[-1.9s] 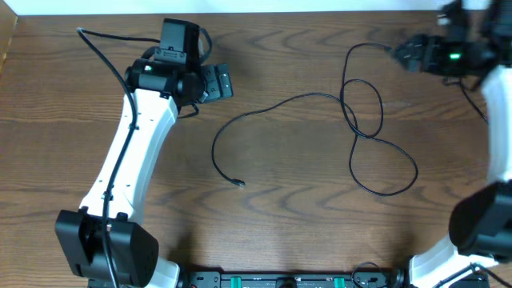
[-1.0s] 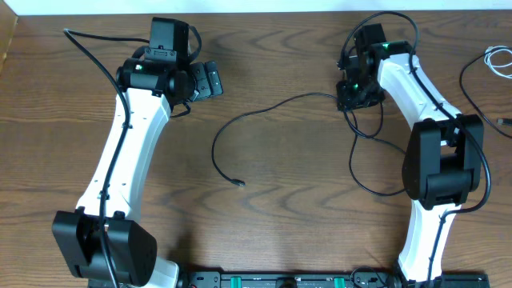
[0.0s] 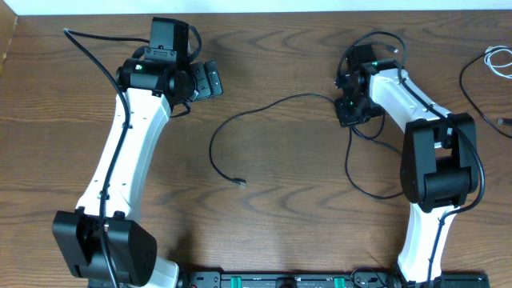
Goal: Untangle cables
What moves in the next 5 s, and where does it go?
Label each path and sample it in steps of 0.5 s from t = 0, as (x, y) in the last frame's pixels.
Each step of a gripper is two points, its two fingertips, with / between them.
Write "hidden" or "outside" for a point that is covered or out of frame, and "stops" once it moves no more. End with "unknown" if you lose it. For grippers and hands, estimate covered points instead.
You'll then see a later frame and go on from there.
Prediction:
long black cable: (334, 127) (337, 124) (340, 120) (356, 122) (386, 132) (398, 136) (398, 136) (398, 136) (398, 136) (398, 136) (401, 133)
robot's right gripper: (349, 122)/(349, 122) (351, 76)/(351, 76) (454, 48)/(454, 48) outside outside outside (431, 68)/(461, 71) (322, 89)/(346, 82) (265, 131)/(284, 129) (259, 183)/(274, 169) (277, 182)/(281, 177)

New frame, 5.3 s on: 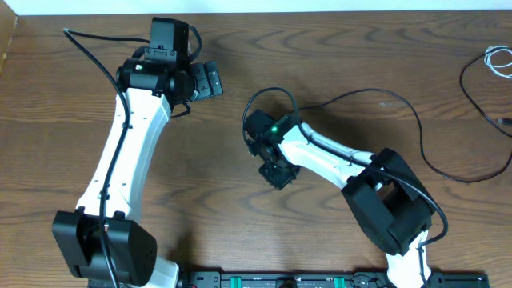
long black cable: (403, 130) (453, 120) (475, 126) (484, 129) stops
robot's right gripper: (283, 178)/(283, 178) (341, 78)/(341, 78) outside outside outside (432, 53)/(475, 50) (413, 71)/(458, 65) (403, 62)/(449, 50) (385, 66)/(441, 38) (371, 144)/(421, 123) (361, 169)/(405, 151)

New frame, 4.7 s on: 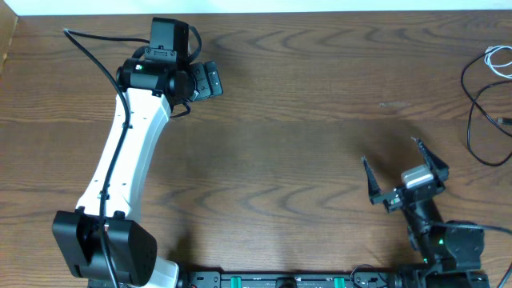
robot's left gripper: (176, 92)/(214, 82) (176, 92)/(214, 82) (176, 92)/(214, 82) (176, 92)/(214, 82) (176, 93)/(214, 83) (175, 98)/(214, 89) (176, 102)/(214, 93) (177, 111)/(215, 102) (177, 111)/(215, 102) (176, 111)/(215, 102) (173, 107)/(212, 97)
robot's right gripper: (366, 160)/(414, 141) (358, 172)/(401, 154) stops

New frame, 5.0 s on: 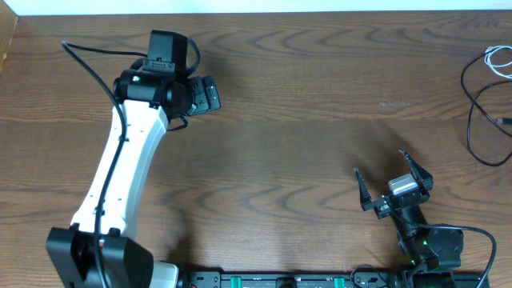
robot's left gripper: (173, 107)/(212, 97) (167, 101)/(208, 91) (159, 100)/(202, 90) (157, 144)/(199, 134) (155, 175)/(197, 166) (139, 184)/(182, 173) (138, 185)/(181, 174) (133, 177)/(177, 165) (138, 169)/(180, 158) (144, 165)/(183, 156) (145, 166)/(182, 157)

